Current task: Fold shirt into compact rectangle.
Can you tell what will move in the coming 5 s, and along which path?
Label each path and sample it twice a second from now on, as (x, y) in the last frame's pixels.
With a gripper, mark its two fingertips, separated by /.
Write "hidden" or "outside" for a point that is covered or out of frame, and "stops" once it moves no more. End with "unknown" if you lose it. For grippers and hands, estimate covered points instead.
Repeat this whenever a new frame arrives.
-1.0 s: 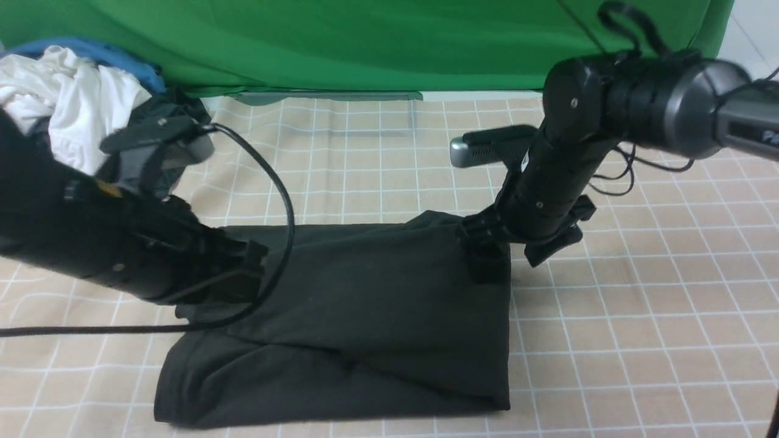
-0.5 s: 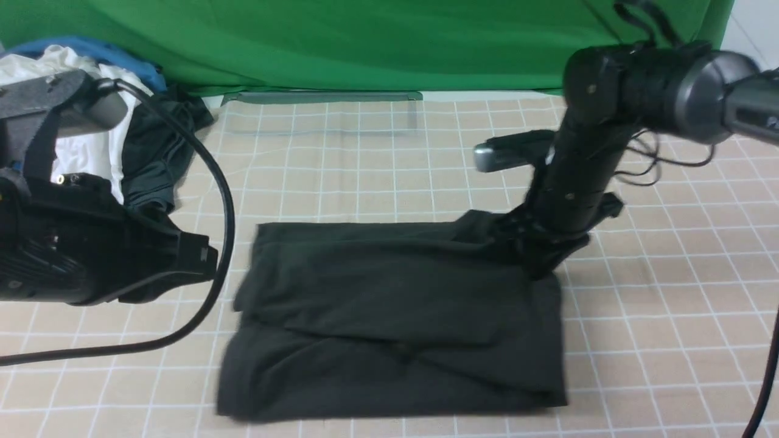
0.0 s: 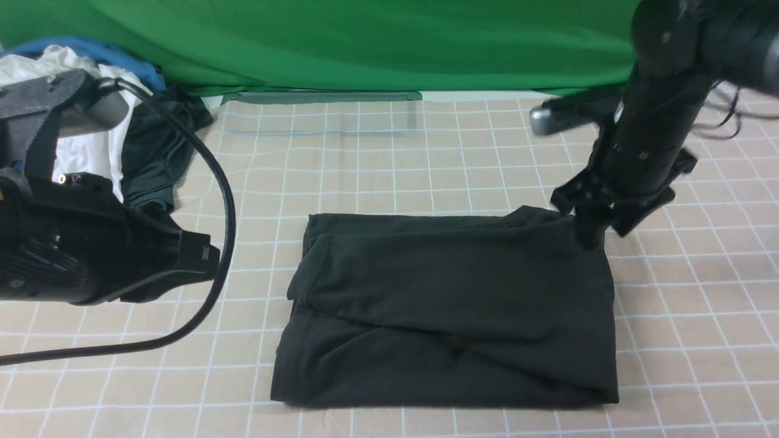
robot's left gripper: (206, 260)/(208, 261) (198, 245)/(200, 245) (92, 286)/(95, 286) (33, 287)/(36, 288) outside (18, 369)/(20, 369) stops
robot's right gripper: (582, 243)/(615, 231) outside outside outside outside outside outside outside outside stops

